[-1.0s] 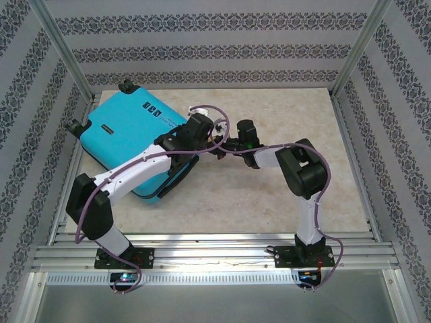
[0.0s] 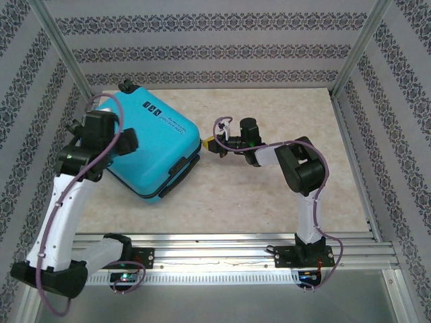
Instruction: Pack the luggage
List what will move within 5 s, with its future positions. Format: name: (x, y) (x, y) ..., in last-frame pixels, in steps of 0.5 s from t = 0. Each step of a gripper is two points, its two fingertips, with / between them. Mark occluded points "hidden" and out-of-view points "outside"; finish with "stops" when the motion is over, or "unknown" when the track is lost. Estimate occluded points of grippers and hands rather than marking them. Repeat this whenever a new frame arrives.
turquoise hard-shell suitcase: (137, 141) (140, 140) (142, 140) (146, 137) (150, 133) (151, 133) (151, 133) (164, 128) (181, 123) (197, 117) (207, 118)
robot's left gripper: (107, 143)/(131, 137) (77, 138)/(95, 125) (92, 109)/(105, 101) (150, 81)/(163, 83) (153, 82)/(164, 84) (155, 82)/(165, 84) (145, 93)/(164, 94) (99, 142)/(119, 134) (111, 141)/(126, 134) (157, 125)/(171, 120) (172, 125)/(188, 121)
robot's right gripper: (204, 143)/(204, 143) (204, 144)/(204, 144) (202, 151)/(202, 151) (199, 166)/(199, 166) (202, 152)/(202, 152) (200, 146)/(200, 146) (210, 119)/(218, 114) (190, 122)/(198, 120) (187, 123)/(194, 122) (229, 118)/(237, 119) (246, 119)/(255, 120)

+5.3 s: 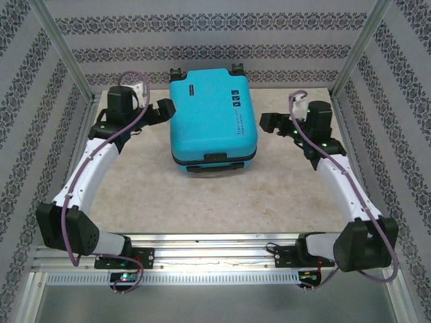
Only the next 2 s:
robot's left gripper: (152, 112)/(173, 107) (120, 124)/(146, 120) (114, 155)/(138, 151) (122, 154)/(145, 152) (123, 153)/(146, 151)
robot's right gripper: (262, 116)/(278, 117) (295, 124)/(317, 131) (305, 133)/(330, 141) (281, 144)/(304, 145) (278, 148)/(300, 148)

